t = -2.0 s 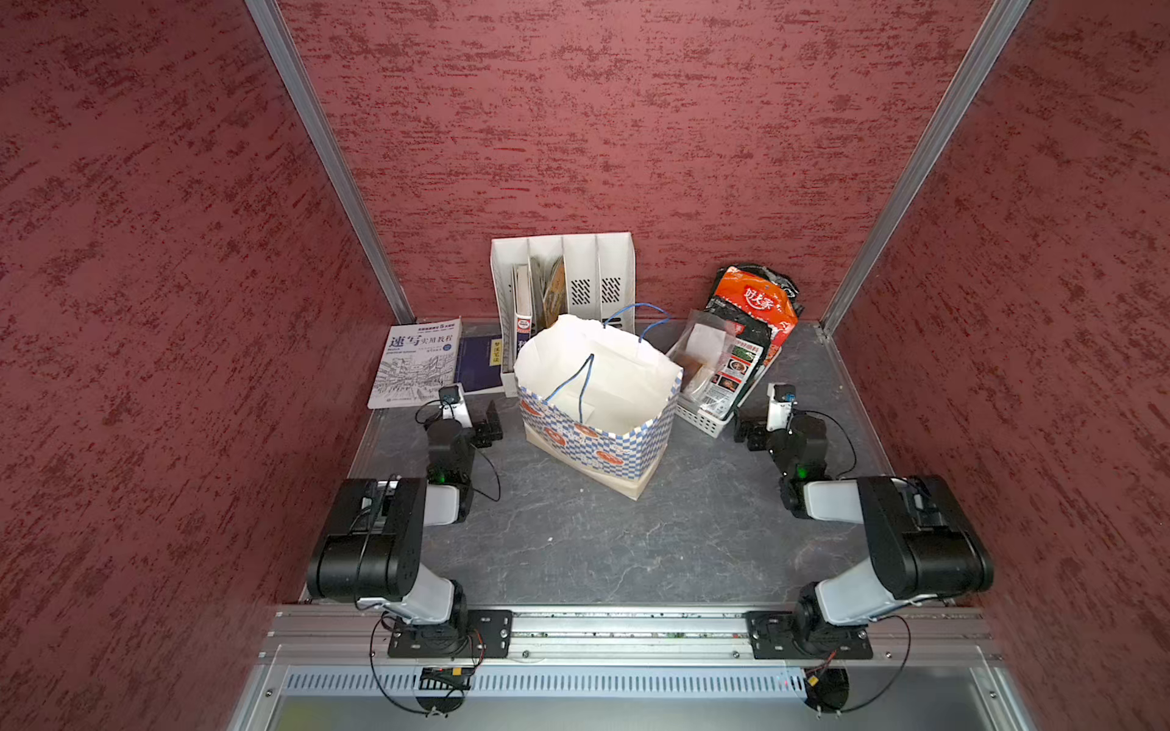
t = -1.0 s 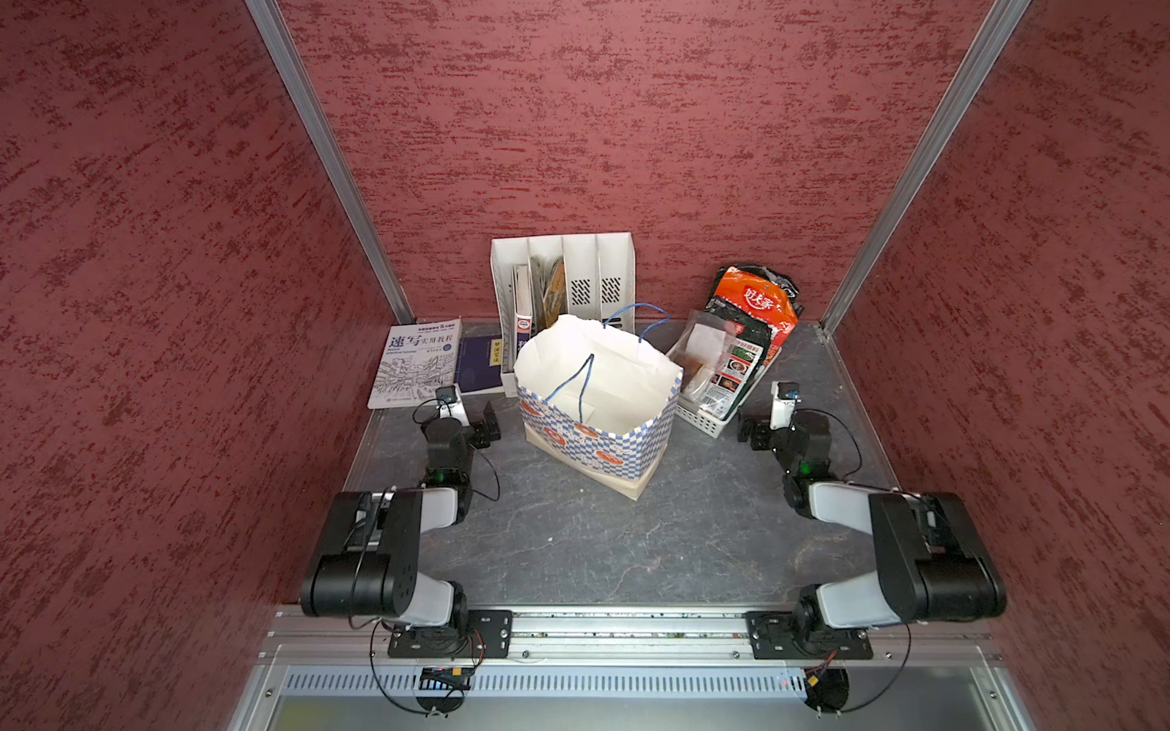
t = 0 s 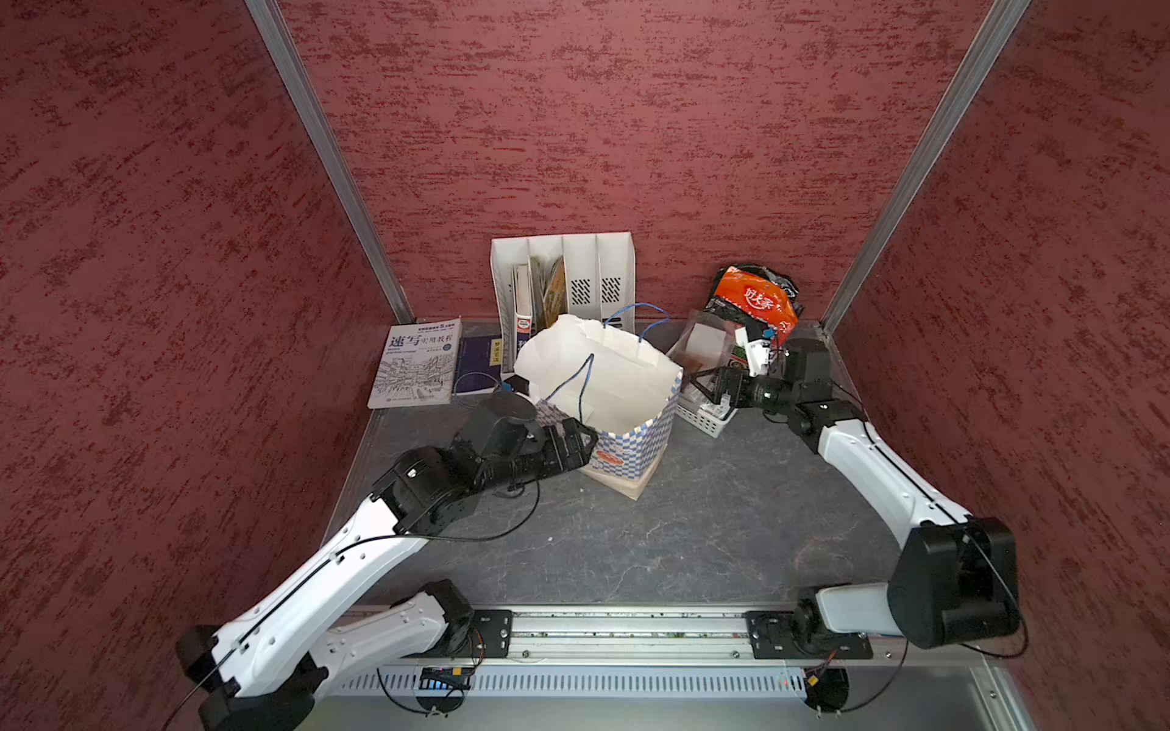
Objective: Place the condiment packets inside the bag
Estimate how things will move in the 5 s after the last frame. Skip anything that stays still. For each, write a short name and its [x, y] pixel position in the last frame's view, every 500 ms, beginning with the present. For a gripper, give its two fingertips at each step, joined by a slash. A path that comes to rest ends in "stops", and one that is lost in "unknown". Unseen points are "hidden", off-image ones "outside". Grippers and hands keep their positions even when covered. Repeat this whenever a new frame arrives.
blue checkered paper bag: [600, 404] [586, 411] [576, 416] [573, 417] [570, 419] [562, 431] [543, 440] stops
white plastic basket: [722, 378] [719, 378] [717, 378] [717, 378] [717, 378] [717, 378] [717, 378] [717, 378] [714, 391] [709, 419] [706, 433]
dark green packet with white label: [729, 360] [729, 360] [729, 360] [729, 360] [729, 360] [729, 360] [729, 360] [729, 360] [726, 373] [719, 405] [715, 428]
orange packet: [751, 318] [751, 318] [751, 318] [751, 318] [751, 318] [751, 318] [751, 318] [751, 318] [753, 330] [754, 357] [751, 371]
clear plastic pouch: [700, 355] [696, 355] [693, 355] [693, 355] [693, 355] [693, 355] [693, 355] [693, 355] [690, 367] [683, 397] [682, 415]
robot's left gripper: [549, 452]/[595, 436] [533, 425]/[581, 405] [505, 434]/[552, 409] [494, 432]/[527, 409] [508, 415]/[512, 411] [507, 408]/[508, 407] [479, 422]/[480, 422] [478, 434]/[479, 433] stops
robot's right gripper: [691, 377]/[717, 378] [666, 383]/[675, 382] [654, 425]/[662, 415] [659, 428]/[680, 424] [663, 412]/[688, 408] [639, 411]/[672, 404] [678, 381]/[719, 380] [679, 407]/[716, 402] [679, 430]/[713, 423] [665, 494]/[701, 481] [676, 440]/[718, 431]

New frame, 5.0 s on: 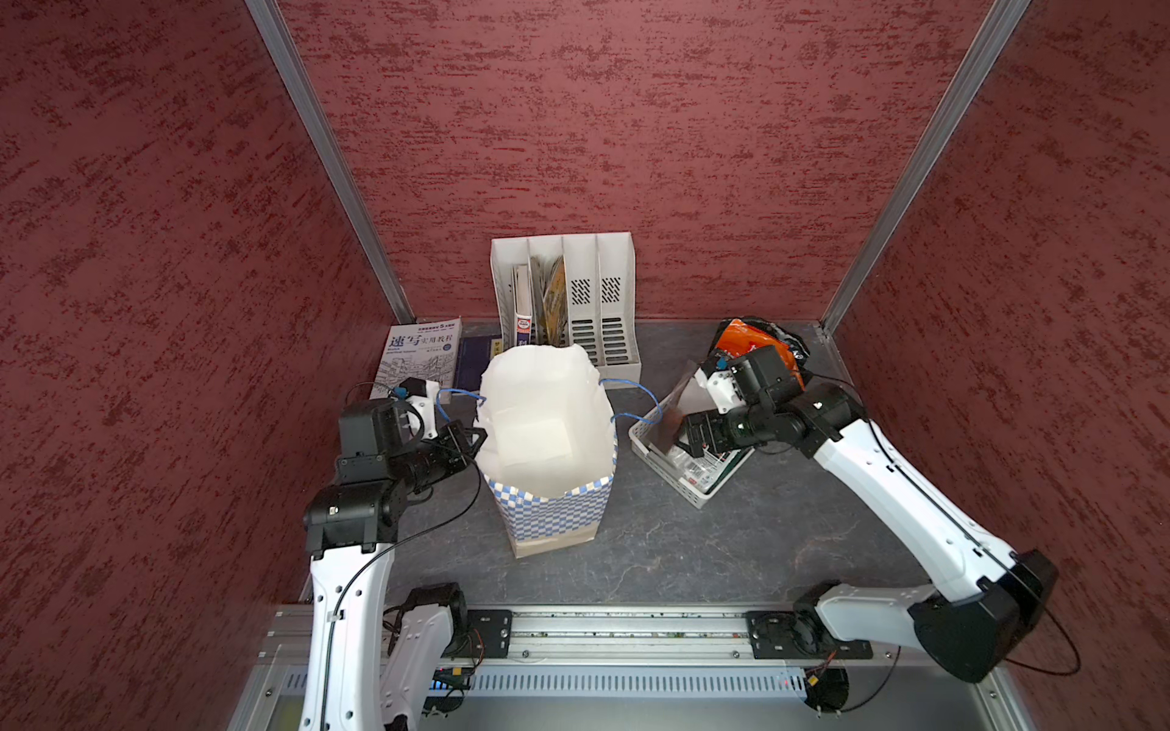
clear plastic pouch: [682, 415] [687, 415] [687, 415] [687, 415] [687, 415] [687, 415] [687, 415] [685, 414] [678, 424] [671, 442] [669, 446]
robot's right gripper: [676, 440]/[718, 432] [741, 387]/[768, 387] [737, 397]/[766, 397] [745, 403]/[758, 404] [779, 373]/[780, 373] [754, 390]/[779, 391] [746, 403]/[769, 405] [751, 405]/[752, 405] [768, 390]/[770, 390] [747, 382]/[772, 382] [743, 419]/[783, 431]

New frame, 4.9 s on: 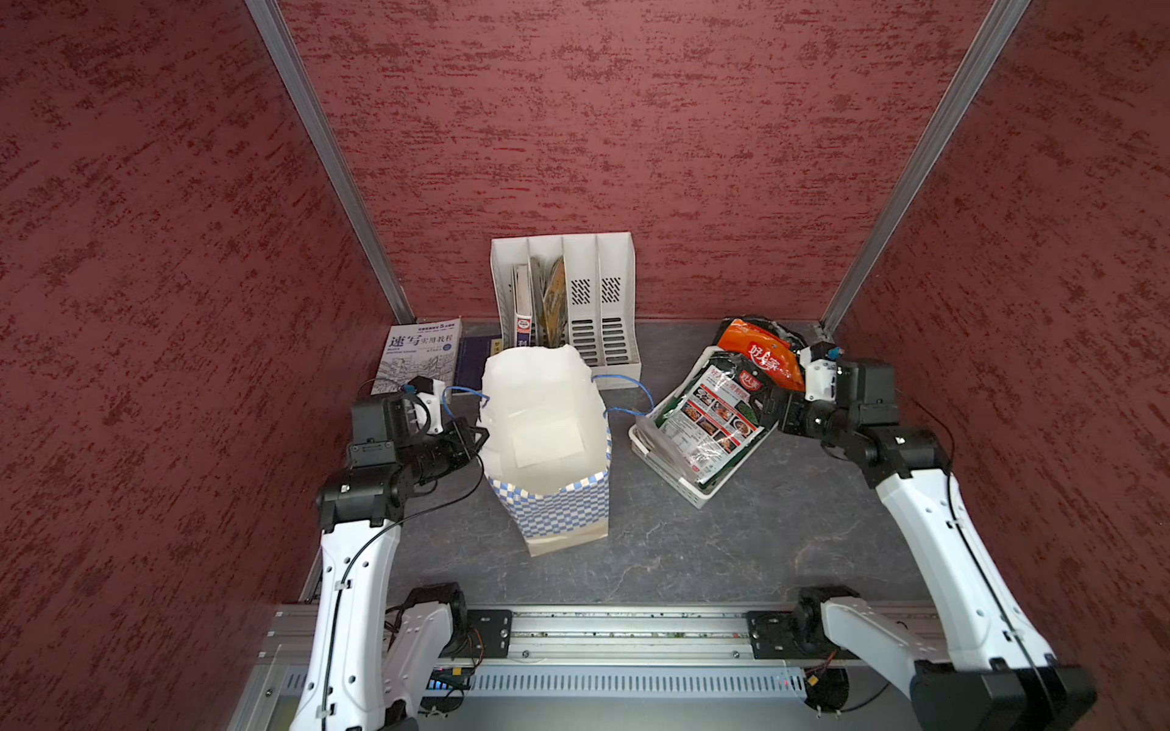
dark green packet with white label: [715, 417] [714, 417] [713, 417] [708, 409] [717, 393] [739, 370] [700, 357] [604, 374] [570, 416] [564, 458] [570, 472]
robot's left gripper: [486, 434]/[486, 434] [486, 433]/[487, 432] [486, 432]/[487, 431] [486, 432]/[487, 431] [486, 432]/[487, 431] [487, 432]/[488, 431] [496, 434]/[498, 434] [498, 435]/[498, 435] [495, 435]/[496, 435] [503, 426]/[504, 426] [506, 421]/[507, 421]
robot's right gripper: [750, 400]/[794, 408] [723, 441]/[754, 462] [715, 422]/[739, 443] [708, 415]/[722, 429] [689, 413]/[704, 423] [715, 400]/[719, 400] [701, 360]/[704, 355] [574, 386]/[577, 382] [573, 428]/[575, 421] [569, 463]/[570, 446] [575, 467]/[575, 455]

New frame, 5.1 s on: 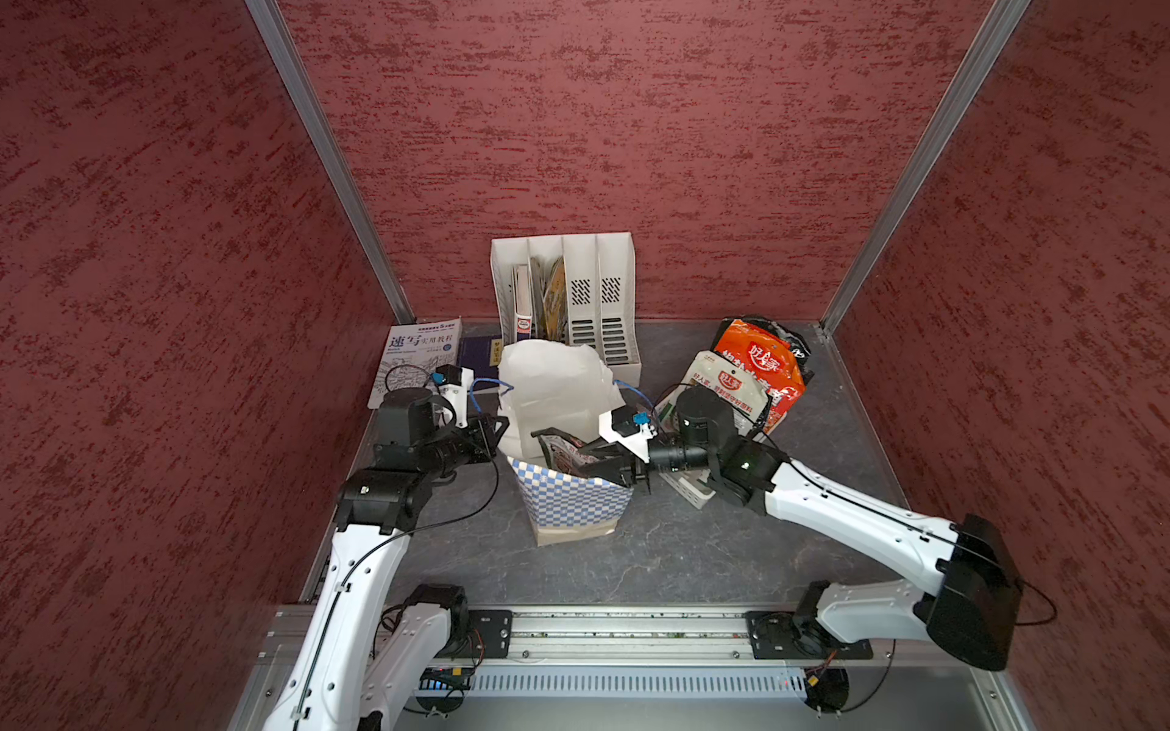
cream white packet: [709, 415] [709, 415] [709, 415] [708, 415] [704, 415] [702, 413] [724, 397] [731, 359] [661, 340] [594, 327] [576, 356]
robot's right gripper: [578, 471]/[578, 454] [669, 377]/[703, 355] [736, 406]/[771, 413] [725, 414]/[753, 432] [713, 401]/[730, 413] [720, 397]/[724, 398] [751, 379]/[752, 378] [764, 334]/[765, 333] [685, 294]/[685, 293] [602, 295]/[603, 293] [592, 328]/[592, 327]

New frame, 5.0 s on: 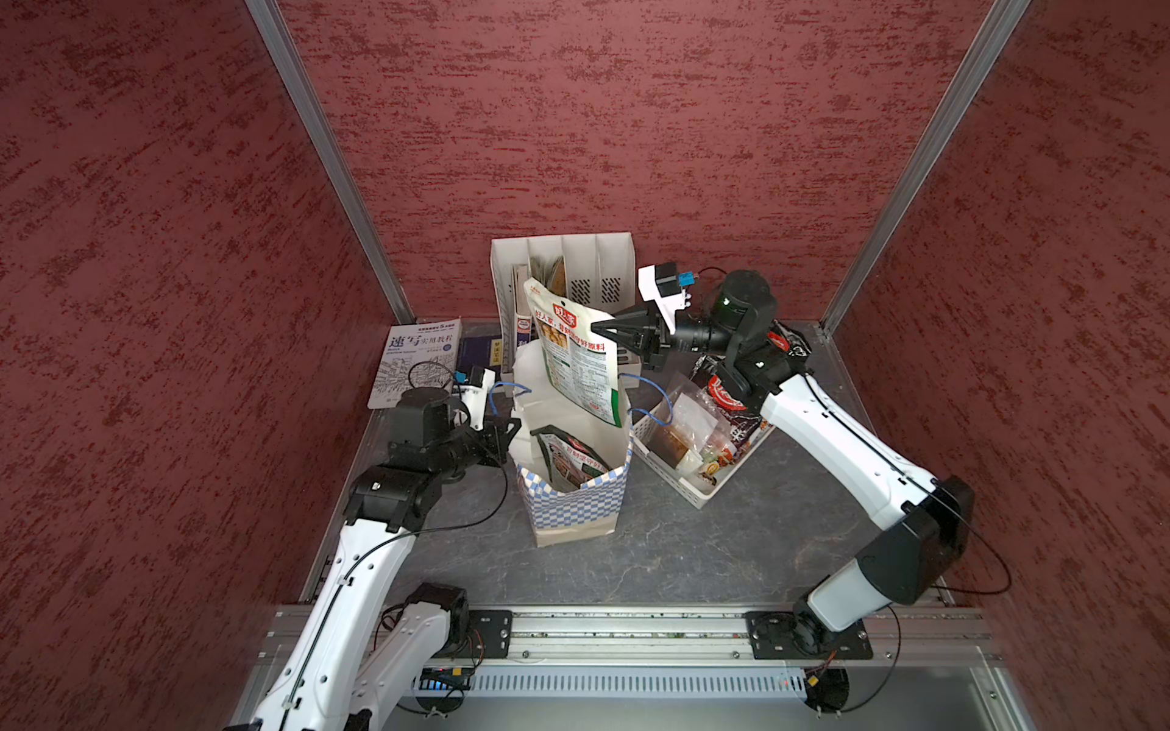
blue checkered paper bag: [570, 440] [572, 440] [573, 440] [579, 442] [595, 448] [606, 454] stops
dark green packet with white label: [572, 464] [571, 467] [571, 468] [577, 469] [590, 472] [600, 479] [601, 483] [603, 486] stops
cream white packet: [576, 353] [573, 408] [577, 436] [590, 439] [615, 434] [627, 444] [628, 453] [622, 459] [617, 463] [616, 468] [615, 479]
robot's left gripper: [518, 423]/[519, 423] [513, 421]/[514, 421] [515, 422]/[516, 422] [527, 424]/[528, 424] [551, 440]/[552, 441] [558, 450]/[559, 451] [558, 452]/[559, 453] [558, 452]/[559, 453] [558, 451]/[559, 452] [557, 450]/[558, 451] [550, 436]/[551, 436]
robot's right gripper: [593, 324]/[593, 323] [591, 390]/[590, 389] [600, 434]/[600, 432] [609, 429]/[610, 418] [612, 422]/[628, 395] [610, 420]/[644, 389] [601, 451]/[633, 424] [598, 465]/[627, 439] [595, 469]/[626, 441] [603, 451]/[607, 446] [604, 477]/[604, 475]

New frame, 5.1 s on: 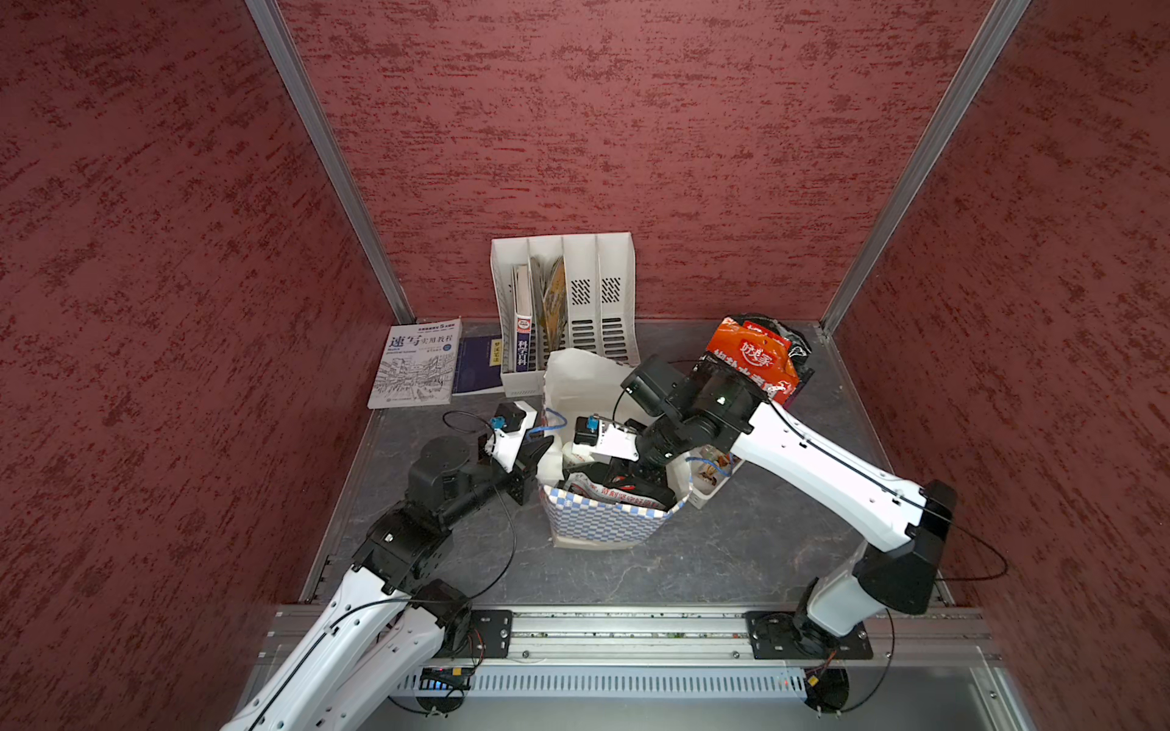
dark green packet with white label: [609, 495] [607, 499] [600, 504] [595, 504] [595, 507] stops
cream white packet: [614, 482] [611, 486] [601, 493] [596, 494] [594, 497] [588, 500] stops
dark brown and red packet: [717, 418] [717, 418] [717, 418] [717, 418] [717, 418] [717, 418] [717, 418] [717, 418] [716, 418] [718, 411] [729, 395]
robot's left gripper: [551, 437]/[552, 438] [538, 429]/[557, 441] [505, 423]/[542, 427] [527, 435]/[530, 435] [540, 430]/[541, 430] stops
robot's right gripper: [606, 486]/[606, 485] [601, 492]/[601, 490] [592, 507]/[591, 499] [590, 497]/[590, 496] [591, 510]/[591, 508] [589, 525]/[591, 503] [629, 451]/[653, 397] [726, 372]/[761, 360] [738, 382]/[761, 379] [724, 396]/[724, 396] [746, 373]/[747, 373]

